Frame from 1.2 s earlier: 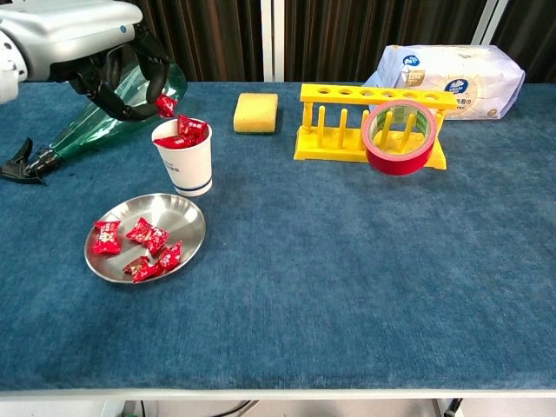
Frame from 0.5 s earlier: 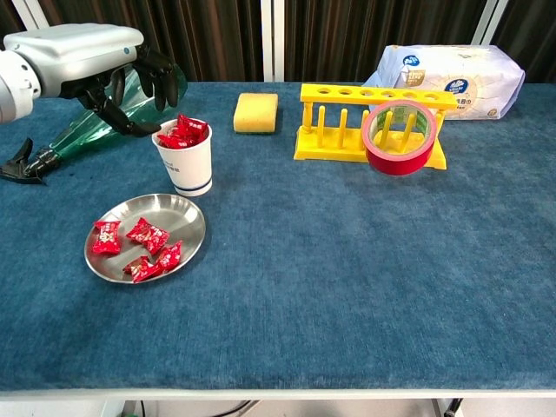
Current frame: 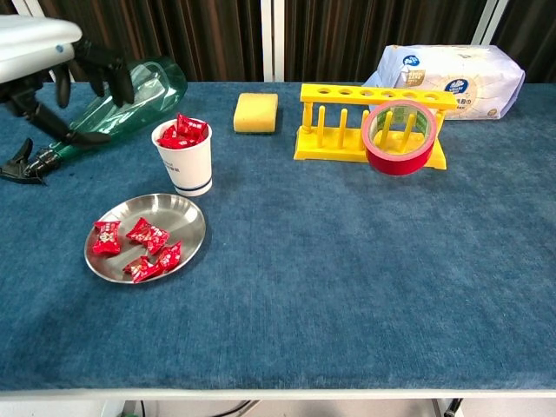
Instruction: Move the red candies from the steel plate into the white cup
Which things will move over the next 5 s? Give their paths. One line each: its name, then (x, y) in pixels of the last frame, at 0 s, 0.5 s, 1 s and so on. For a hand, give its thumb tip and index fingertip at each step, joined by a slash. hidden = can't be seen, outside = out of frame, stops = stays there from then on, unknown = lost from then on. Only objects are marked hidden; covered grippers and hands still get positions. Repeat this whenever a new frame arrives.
red wrapped candy: (107, 237) (107, 237) (107, 237) (105, 237) (103, 200) (125, 153) (163, 116) (161, 129) stops
white and black robot hand: (109, 138)/(129, 102) (71, 232)/(107, 186) (94, 251)/(124, 212) (99, 245)/(116, 224) (102, 207)/(111, 191) (126, 160)/(133, 144) (165, 123)/(170, 108) (151, 135)/(163, 94) (132, 227)/(155, 195) (134, 240)/(158, 211) (135, 248)/(163, 223)

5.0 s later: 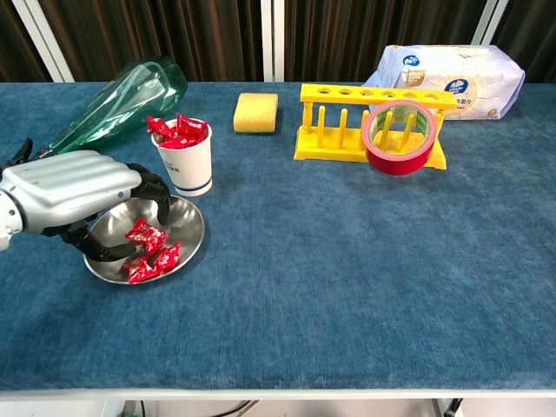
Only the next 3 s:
red wrapped candy: (146, 235) (142, 238) (138, 155) (161, 116) (171, 116) (175, 121) (177, 124)
white and black robot hand: (135, 248)/(163, 223) (136, 247)/(144, 228) (135, 166)/(140, 143) (159, 127)/(161, 106) (169, 123)/(175, 107) (160, 117)/(174, 100) outside

